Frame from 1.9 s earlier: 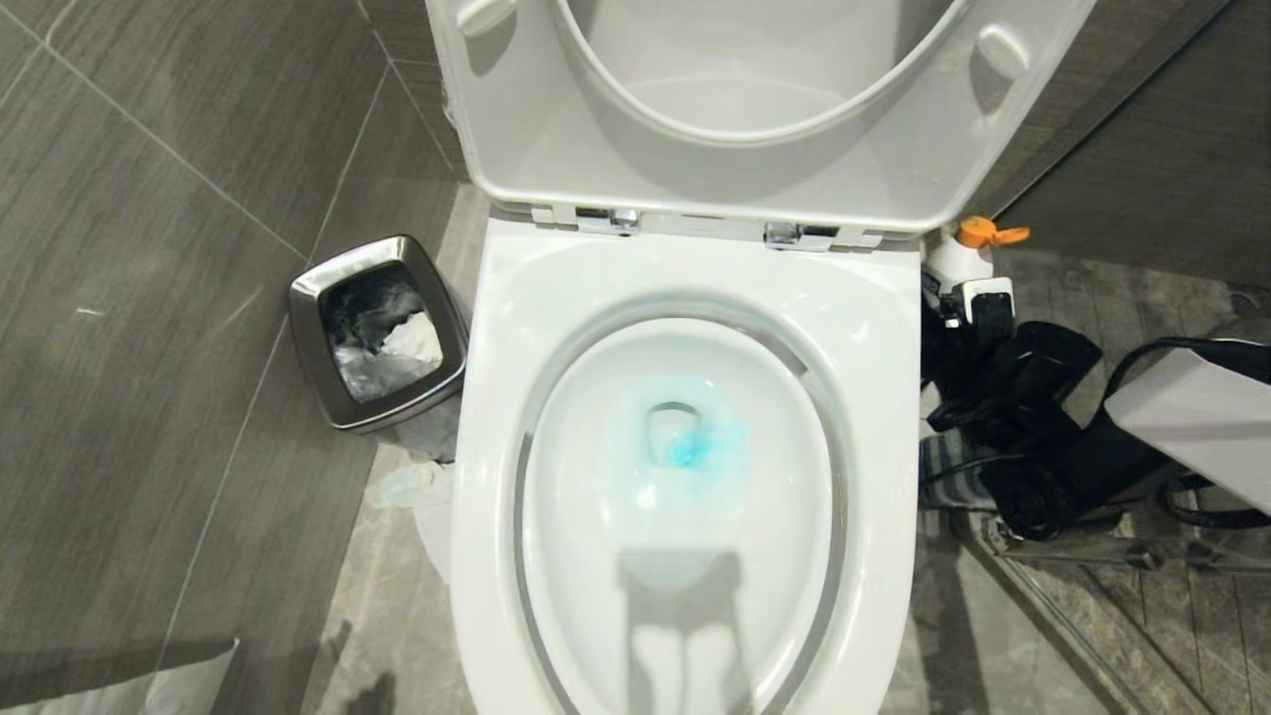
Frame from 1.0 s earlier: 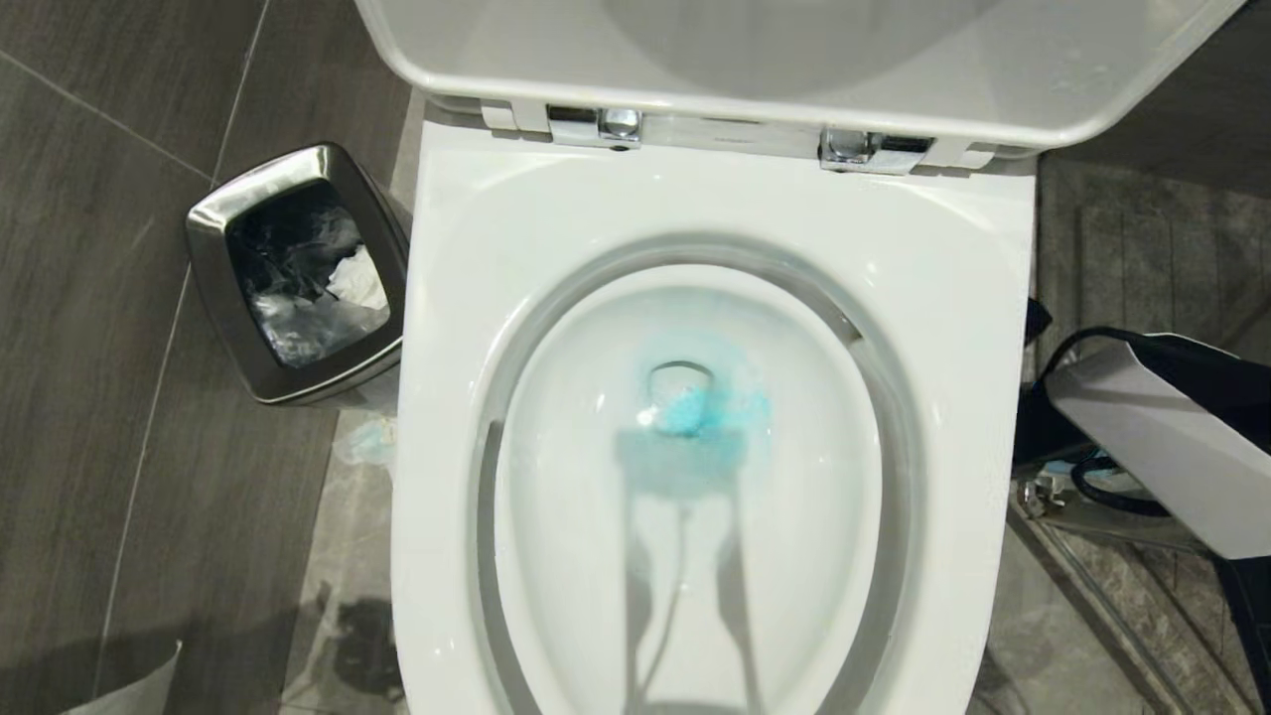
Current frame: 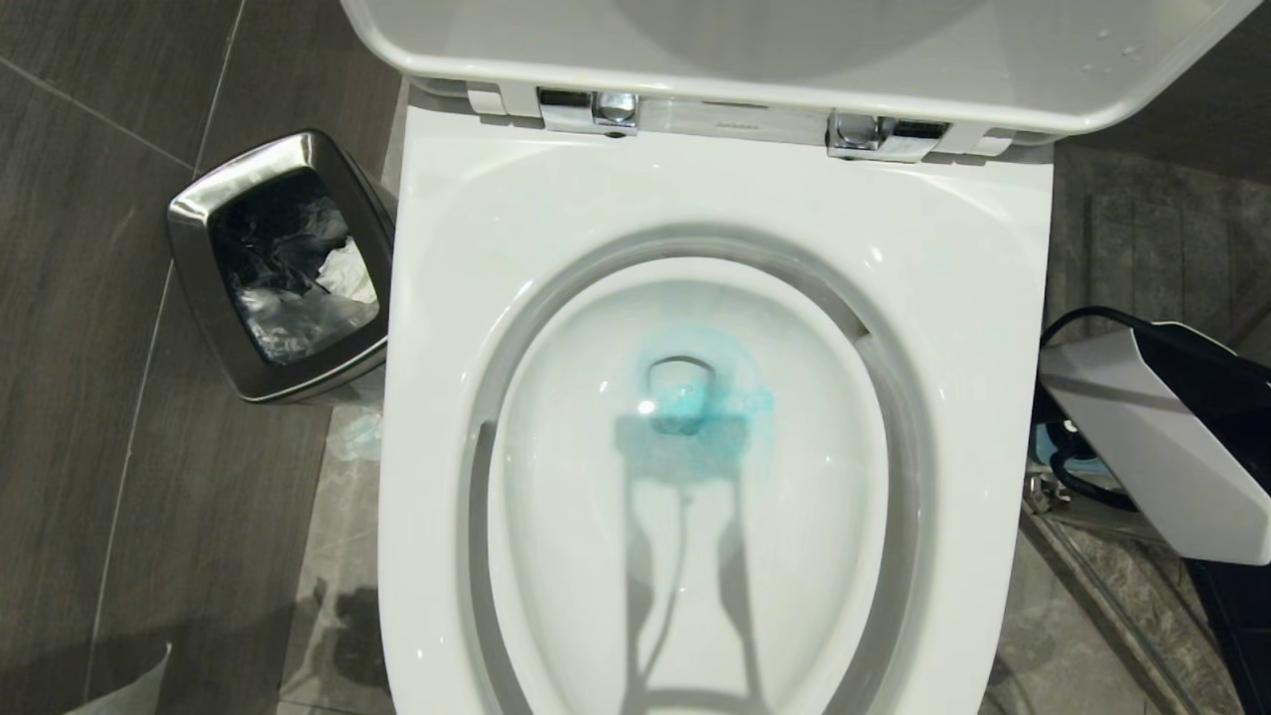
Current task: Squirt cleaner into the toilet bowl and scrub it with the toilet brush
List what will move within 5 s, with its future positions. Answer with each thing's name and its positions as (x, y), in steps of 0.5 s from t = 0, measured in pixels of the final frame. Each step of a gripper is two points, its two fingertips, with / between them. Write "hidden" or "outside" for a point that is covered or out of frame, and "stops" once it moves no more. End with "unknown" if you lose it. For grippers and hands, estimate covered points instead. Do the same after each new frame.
robot's right gripper: (866, 198)/(907, 194) (888, 212)/(928, 210) (895, 227)/(935, 225) (889, 225)/(929, 224) (886, 227)/(925, 226) (887, 226)/(926, 225) (886, 226)/(925, 225) (884, 228)/(924, 227) (879, 232)/(927, 232) (871, 228)/(942, 226) (866, 245)/(945, 242)

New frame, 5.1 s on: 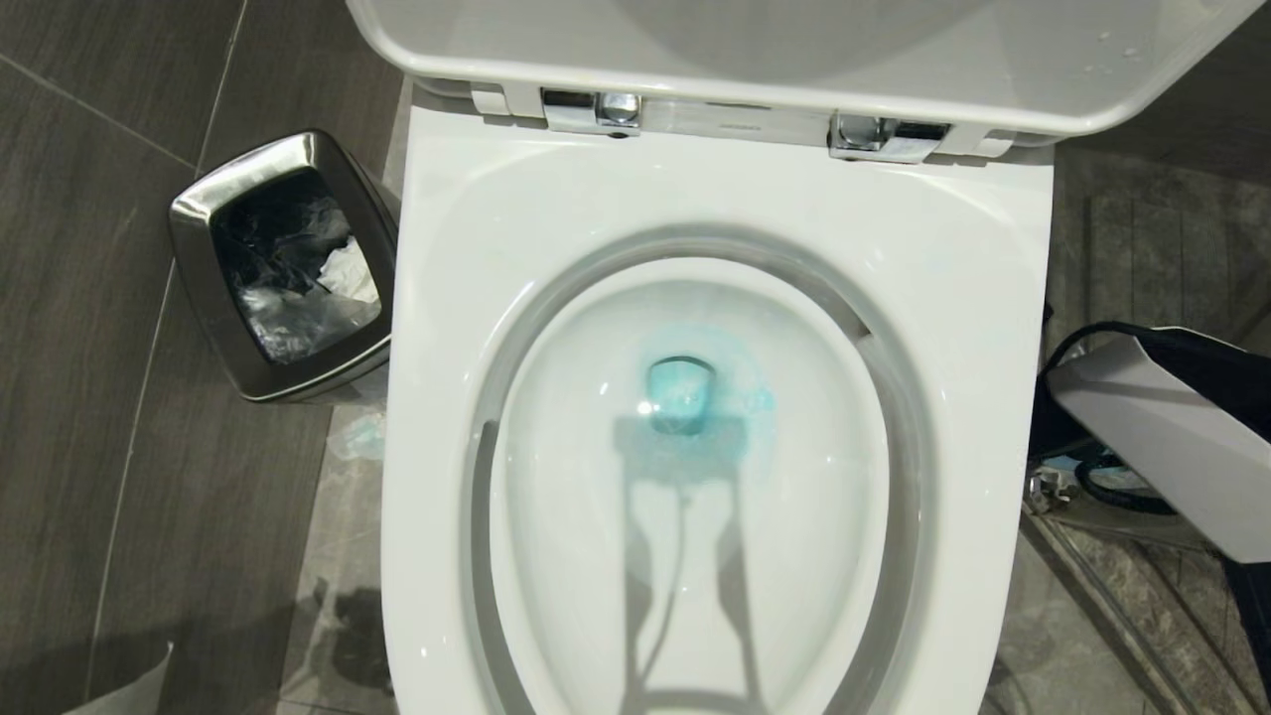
robot's right gripper: (864, 248)/(945, 244) (869, 258)/(957, 252) (893, 300)/(991, 289) (972, 313)/(1067, 300) (1132, 289)/(1137, 288) outside outside outside stops

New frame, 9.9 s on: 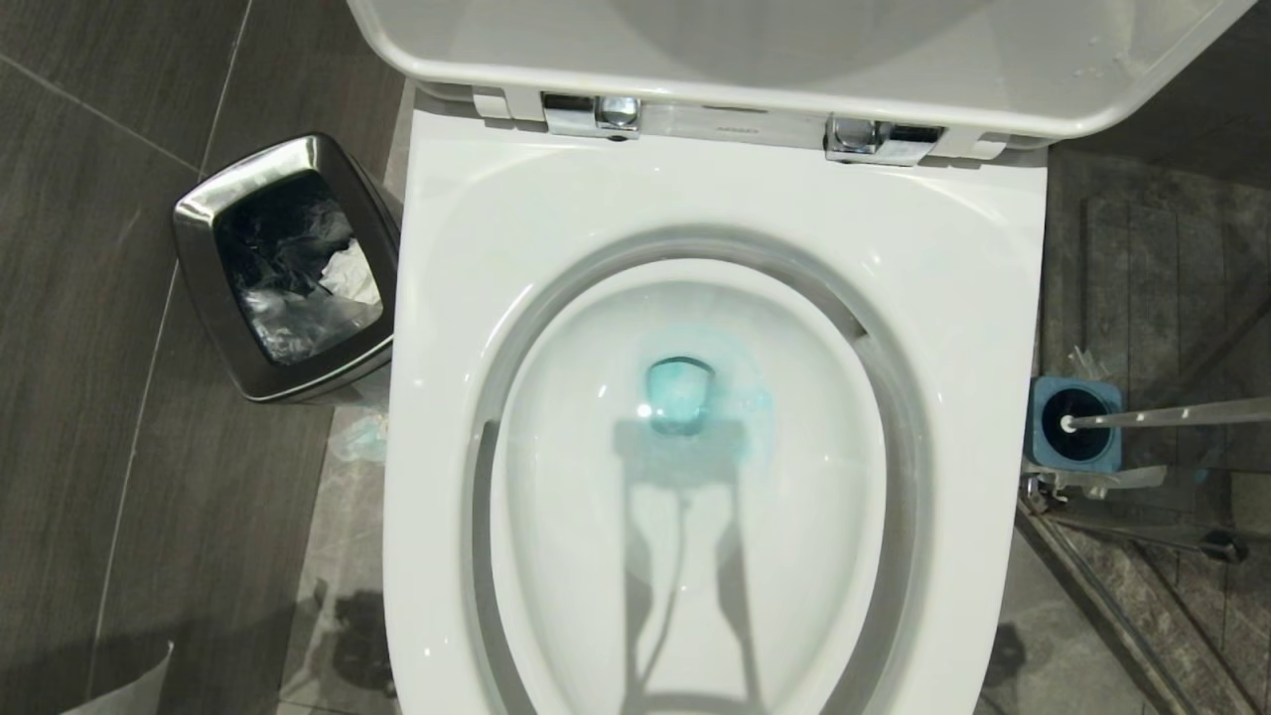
robot's right gripper: outside outside outside outside outside (1260, 395)/(1263, 395) (1217, 506)/(1220, 505) (1221, 543)/(1224, 543) (1222, 542)/(1225, 542) (1206, 536)/(1208, 536) (1196, 527)/(1198, 527)

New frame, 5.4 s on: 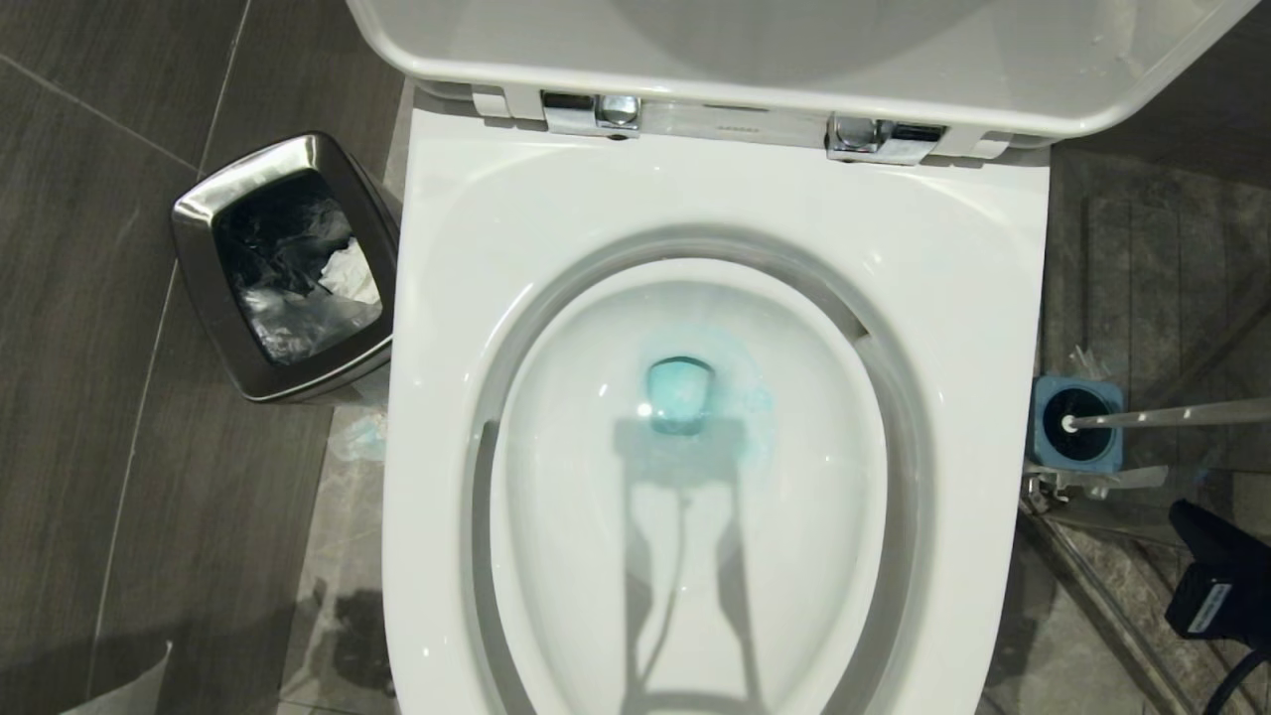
robot's right gripper: (1176, 514)/(1179, 514) (1146, 513)/(1190, 514) (1136, 495)/(1246, 507) (1128, 483)/(1263, 501) (1146, 477)/outside (1123, 474)/(1265, 496) (1110, 449)/(1251, 465) (1128, 437)/(1266, 444) (1108, 426)/(1238, 422) (1136, 405)/outside (1119, 391)/(1248, 389)

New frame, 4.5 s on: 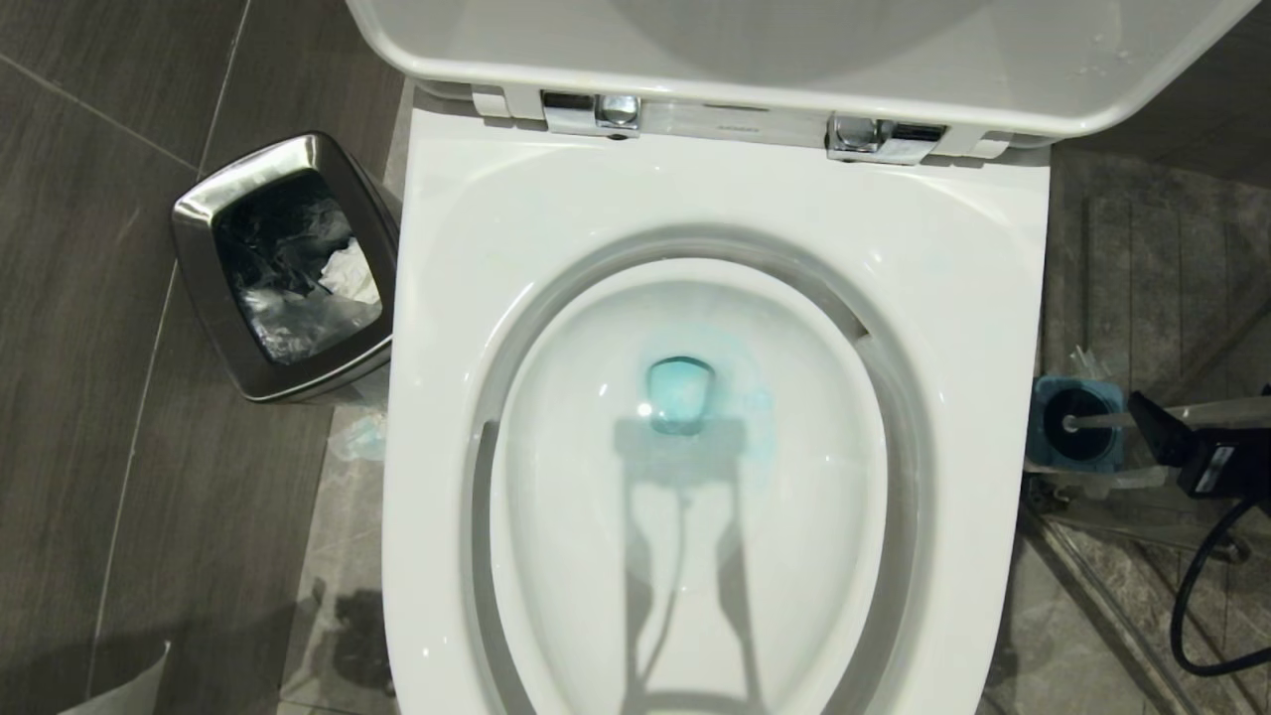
toilet brush with dark bristles: (1156, 417) (1156, 411) (1156, 406) (1156, 400) (1156, 397) (1156, 386) (1158, 385) stops
robot's right gripper: (1136, 405)/outside (1118, 389)/(1246, 387) (1108, 364)/(1232, 361) (1098, 356)/(1219, 348) (1129, 357)/(1191, 353) (1151, 372)/(1167, 371) (1162, 392)/(1178, 390) (1187, 377)/(1204, 376) (1211, 361)/(1225, 361) (1231, 359)/(1246, 359) (1262, 346)/outside

